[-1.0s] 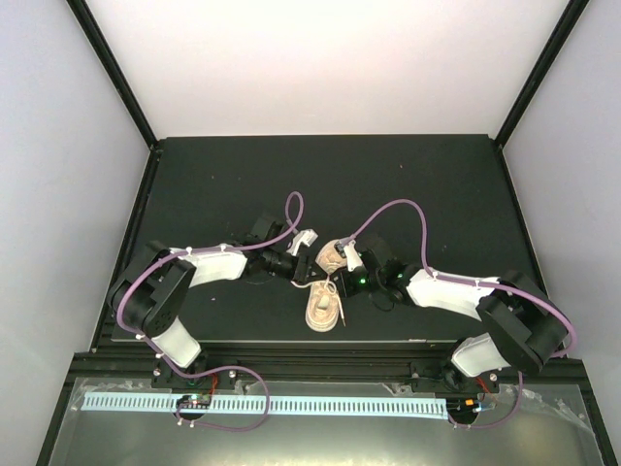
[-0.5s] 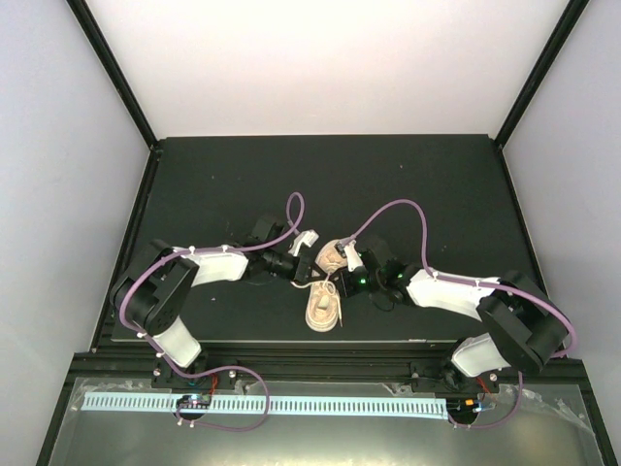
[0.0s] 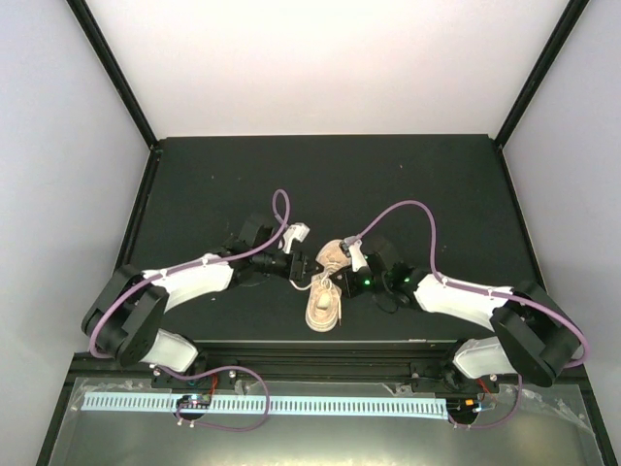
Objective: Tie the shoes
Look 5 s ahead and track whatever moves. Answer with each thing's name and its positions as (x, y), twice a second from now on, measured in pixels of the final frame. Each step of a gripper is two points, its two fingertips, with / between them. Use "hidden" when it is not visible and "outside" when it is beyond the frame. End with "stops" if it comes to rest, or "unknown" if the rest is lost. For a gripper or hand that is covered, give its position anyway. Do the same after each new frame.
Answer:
robot's left gripper: (316, 268)/(323, 270) (313, 274)/(321, 276) (307, 267)/(318, 271) (304, 276)/(315, 279) (311, 275)/(321, 278) (314, 275)/(323, 278) (319, 273)/(327, 276) (323, 275)/(328, 277) stops
robot's right gripper: (331, 278)/(331, 278) (334, 277)/(334, 276) (335, 280)/(335, 280) (331, 278)/(331, 278) (330, 280)/(330, 280) (329, 281)/(330, 281) (329, 281)/(329, 281) (329, 282)/(330, 281) (332, 278)/(334, 277) (334, 272)/(346, 269) (324, 288)/(328, 287)

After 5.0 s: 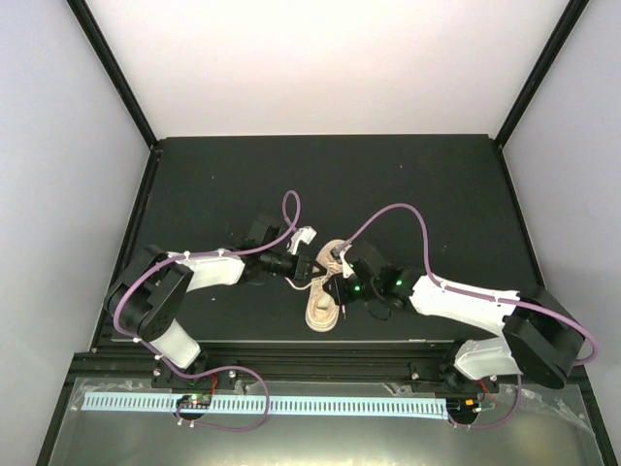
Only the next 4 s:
robot's left gripper: (325, 272)/(325, 272) (318, 266)/(318, 266) (311, 265)/(312, 265) (303, 265)/(304, 265) (301, 266)/(301, 266) (299, 265)/(300, 265) (294, 263)/(300, 264) (276, 237)/(296, 244) (225, 208)/(249, 204)
robot's right gripper: (325, 287)/(327, 287) (338, 285)/(338, 285) (343, 281)/(344, 281) (348, 286)/(349, 286) (353, 297)/(354, 297) (353, 300)/(354, 300) (351, 303)/(356, 302) (349, 293)/(378, 285) (385, 217)/(416, 223)

